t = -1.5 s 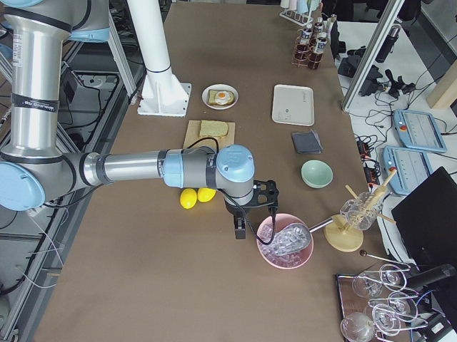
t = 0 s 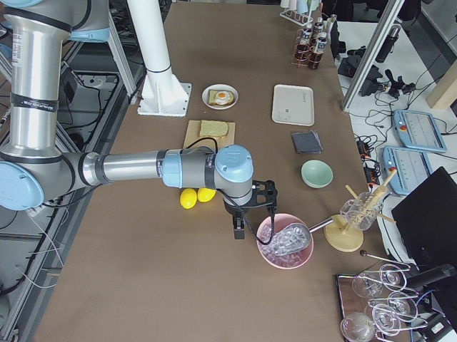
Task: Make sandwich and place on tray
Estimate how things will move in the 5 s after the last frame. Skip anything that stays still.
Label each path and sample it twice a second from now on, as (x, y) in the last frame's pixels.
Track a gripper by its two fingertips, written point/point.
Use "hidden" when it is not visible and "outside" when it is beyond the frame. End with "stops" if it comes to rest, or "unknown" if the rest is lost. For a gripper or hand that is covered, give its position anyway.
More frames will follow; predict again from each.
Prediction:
robot's left gripper: outside outside outside outside outside outside outside outside outside outside (260, 4)/(260, 7)
robot's right gripper: (239, 208)/(240, 234) (240, 207)/(241, 233) (241, 207)/(242, 233) (241, 205)/(243, 231) (241, 205)/(243, 231) (241, 205)/(243, 231) (242, 205)/(243, 231) (243, 204)/(245, 230) (243, 201)/(246, 227) (243, 197)/(246, 222) (253, 171)/(257, 194)

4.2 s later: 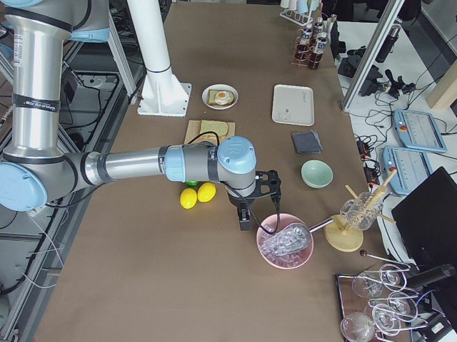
robot's left gripper: outside outside (261, 13)/(261, 16) (261, 26)/(263, 30) (261, 32)/(263, 35) (259, 37)/(261, 41) stops
robot's right gripper: (243, 199)/(246, 225) (246, 185)/(250, 210) (258, 159)/(262, 182) (258, 137)/(259, 158) (245, 130)/(244, 149) (230, 125)/(228, 141) (217, 121)/(215, 137) (214, 124)/(212, 140) (215, 130)/(213, 142) (214, 133)/(214, 137) (215, 128)/(214, 130)

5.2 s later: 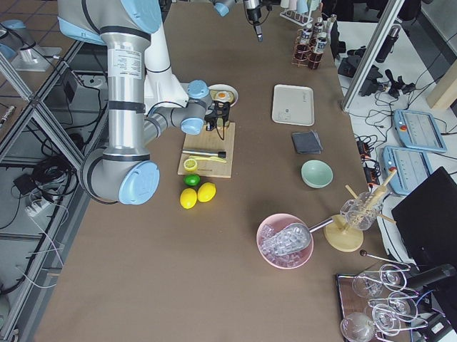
plain bread slice: (215, 120) (217, 111) (219, 103) (221, 95) stops
robot's left gripper: (259, 38)/(260, 42) (258, 38)/(260, 42) (258, 39)/(260, 43) (257, 40)/(259, 44) (257, 41)/(259, 46) (257, 41)/(258, 46) (253, 46)/(255, 51) (235, 64)/(236, 68) (222, 76)/(223, 79) (221, 81)/(222, 84) (222, 86)/(222, 87)
robot's right gripper: (215, 126)/(214, 127) (217, 108)/(216, 109) (217, 94)/(217, 96) (218, 94)/(218, 95) (221, 96)/(221, 98) (223, 86)/(221, 98) (229, 84)/(225, 100) (238, 93)/(234, 110) (244, 102)/(239, 119) stops

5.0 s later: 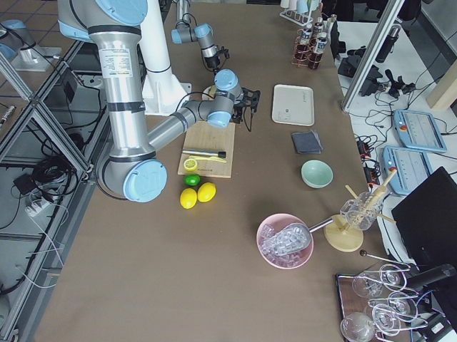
plain bread slice: (221, 93) (231, 90) (241, 87) (253, 85) (274, 89) (290, 92) (293, 93) stops
round white plate: (220, 97) (229, 94) (239, 91) (251, 90) (272, 94) (288, 97) (292, 99) stops
bread slice with fried egg: hidden hidden hidden (253, 91) (273, 95) (289, 98) (292, 100) stops
robot's left gripper: (222, 86)/(222, 87) (221, 87)/(221, 87) (224, 83)/(224, 83) (247, 79)/(248, 79) (266, 82)/(266, 82) (281, 85)/(281, 85) (284, 89)/(284, 89) (285, 90)/(285, 90) (286, 87)/(290, 90) (288, 78)/(295, 83) (279, 61)/(285, 66)
robot's right gripper: (245, 104)/(241, 121) (245, 104)/(241, 121) (245, 104)/(241, 121) (247, 103)/(242, 120) (248, 102)/(244, 120) (248, 103)/(244, 120) (249, 103)/(244, 120) (249, 103)/(244, 120) (249, 102)/(245, 120) (252, 101)/(248, 118) (262, 105)/(258, 123)

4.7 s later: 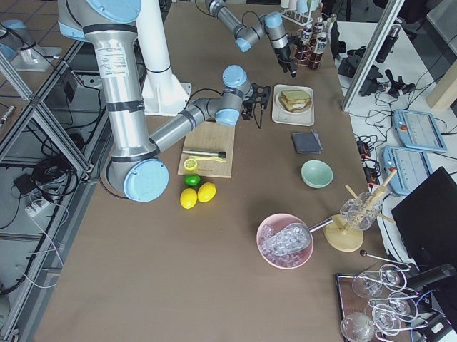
robot's left gripper: (286, 73)/(293, 77) (273, 51)/(279, 57) (277, 28)/(280, 36) outside/(285, 5) outside outside outside stops
robot's right gripper: (256, 99)/(251, 117) (266, 116)/(262, 135) (268, 155)/(268, 174) (264, 196)/(270, 218) (248, 211)/(253, 236) (245, 219)/(250, 244) (246, 220)/(250, 245) (247, 218)/(252, 243) (250, 215)/(253, 240) (252, 212)/(255, 237) (252, 211)/(255, 237)

